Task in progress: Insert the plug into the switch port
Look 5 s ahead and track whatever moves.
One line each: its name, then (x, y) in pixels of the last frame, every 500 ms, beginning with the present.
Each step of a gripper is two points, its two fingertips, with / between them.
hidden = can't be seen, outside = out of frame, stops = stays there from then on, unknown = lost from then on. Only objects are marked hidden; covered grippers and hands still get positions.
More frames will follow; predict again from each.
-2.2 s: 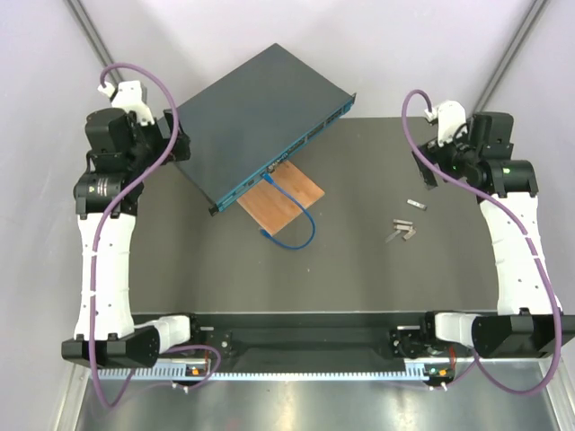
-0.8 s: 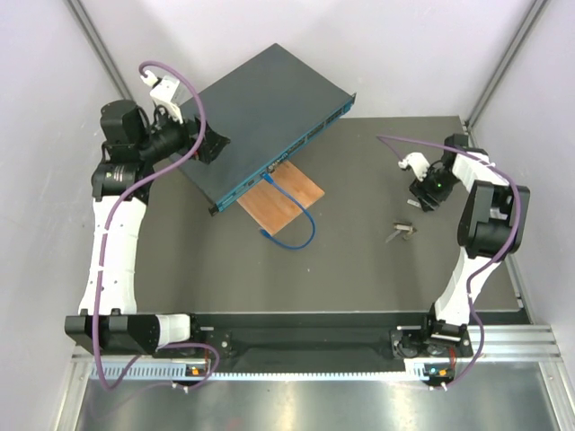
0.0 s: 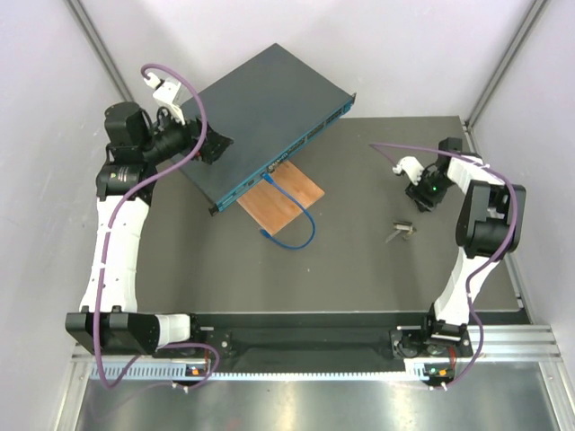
small silver transceiver plug: hidden hidden hidden (349, 171) (345, 180) (341, 186) (336, 182) (337, 185) stops
robot's left gripper: (207, 128)/(231, 139) (209, 129)/(232, 139) (249, 128)/(264, 137) (325, 175)/(333, 178) (336, 181)/(341, 180) (337, 180)/(337, 180) (334, 176)/(334, 176) (333, 182)/(334, 182) stops
robot's right gripper: (420, 211)/(426, 200) (420, 209)/(421, 207) (412, 163)/(413, 160) (359, 174)/(359, 171) (343, 189)/(343, 186) (342, 199)/(357, 165) (351, 202)/(364, 164) (340, 203)/(348, 165) (337, 196)/(341, 175) (339, 194)/(341, 178) (338, 194)/(340, 181)

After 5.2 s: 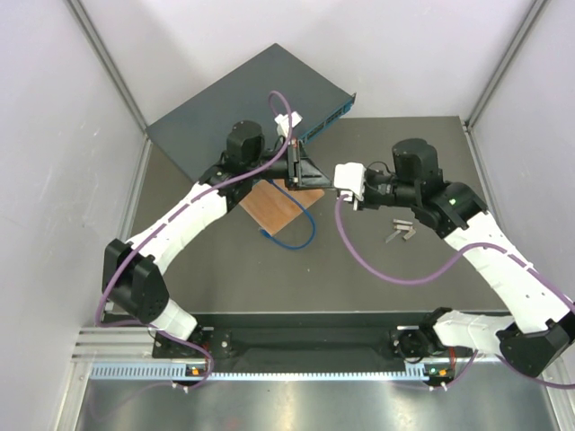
small silver transceiver plug: (336, 189) (329, 181) (321, 172) (317, 169) hidden hidden (297, 168) (296, 168) (294, 166) hidden hidden
robot's left gripper: (333, 184)/(334, 184) (307, 162)/(318, 153) (183, 113)/(207, 99) (168, 125)/(198, 118) (216, 133)/(244, 136) (198, 147)/(218, 135) (154, 169)/(156, 144) (174, 166)/(171, 147) (191, 156)/(188, 146) stops
robot's right gripper: (339, 191)/(339, 186) (340, 191)/(340, 188) (334, 180)/(335, 177) (316, 176)/(317, 173) (306, 182)/(308, 180) (303, 177)/(305, 175) (305, 179)/(307, 177) (306, 182)/(308, 180) (304, 181)/(306, 179) stops

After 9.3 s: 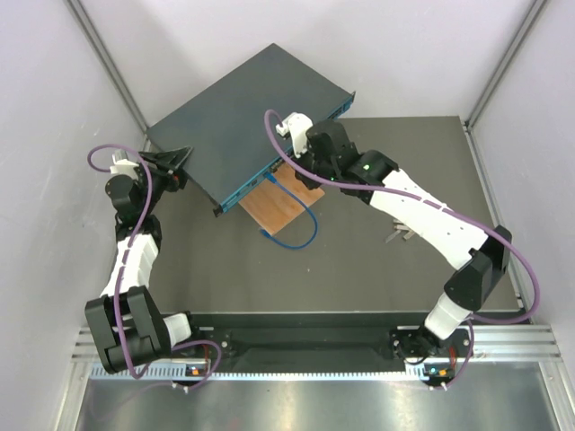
robot's right gripper: (298, 174)/(300, 172) (297, 175)/(299, 173) (295, 173)/(298, 171) (294, 171)/(296, 169) (291, 168)/(293, 166) (286, 163)/(288, 161) (279, 170)/(291, 157) (295, 174)/(309, 159) (299, 169)/(301, 168) (291, 163)/(292, 162) (288, 163)/(289, 162)

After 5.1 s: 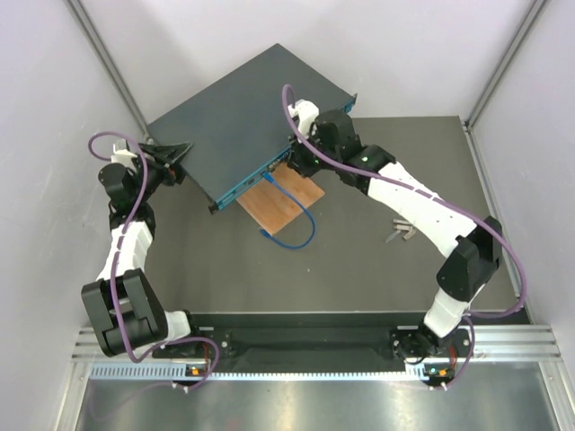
small silver transceiver plug: (402, 222) (402, 222) (402, 222) (402, 222) (402, 222) (402, 222) (403, 221) (405, 219) (411, 202) (423, 159) (393, 131)
robot's left gripper: (195, 157)/(193, 145) (194, 157)/(192, 145) (195, 157)/(192, 145) (184, 169)/(185, 148) (147, 183)/(158, 161) (144, 175)/(164, 162) (146, 159)/(167, 151) (163, 142)/(187, 139) (169, 127)/(194, 128) (213, 103)/(237, 110) (326, 128)/(334, 134)
robot's right gripper: (288, 163)/(289, 162) (285, 164)/(286, 163) (290, 168)/(299, 162) (342, 164)/(366, 150) (397, 189)/(418, 177) (397, 218)/(409, 206) (395, 222)/(402, 215) (399, 215)/(400, 214) (400, 215)/(401, 213) (415, 164)/(416, 164) (394, 117)/(394, 117)

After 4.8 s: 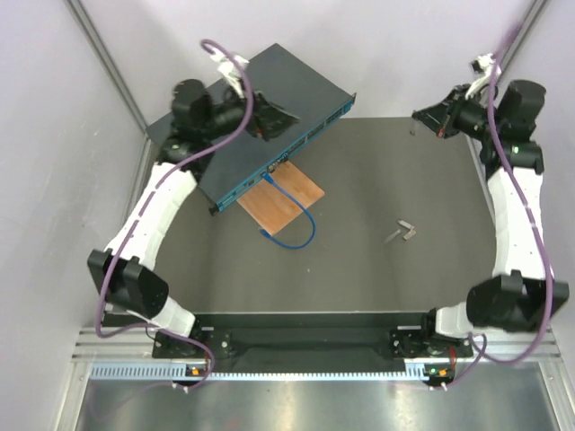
small silver transceiver plug: (412, 126) (363, 140) (360, 141) (357, 147) (351, 194) (345, 233) (342, 241) hidden hidden hidden hidden
robot's left gripper: (283, 109)/(298, 118) (352, 144)/(355, 148) (357, 149)/(358, 151) (359, 153)/(359, 153) (344, 199)/(344, 199) (338, 248)/(338, 248) (337, 251)/(337, 251) (337, 251)/(337, 251) (337, 252)/(337, 252) (333, 240)/(339, 241) (265, 136)/(272, 130)
robot's right gripper: (415, 114)/(416, 114) (365, 126)/(366, 126) (360, 130)/(360, 130) (357, 137)/(361, 132) (381, 171)/(395, 136) (362, 240)/(354, 211) (351, 242)/(344, 226) (349, 238)/(346, 231) (349, 240)/(346, 234) (347, 238)/(346, 235) (342, 218)/(343, 215)

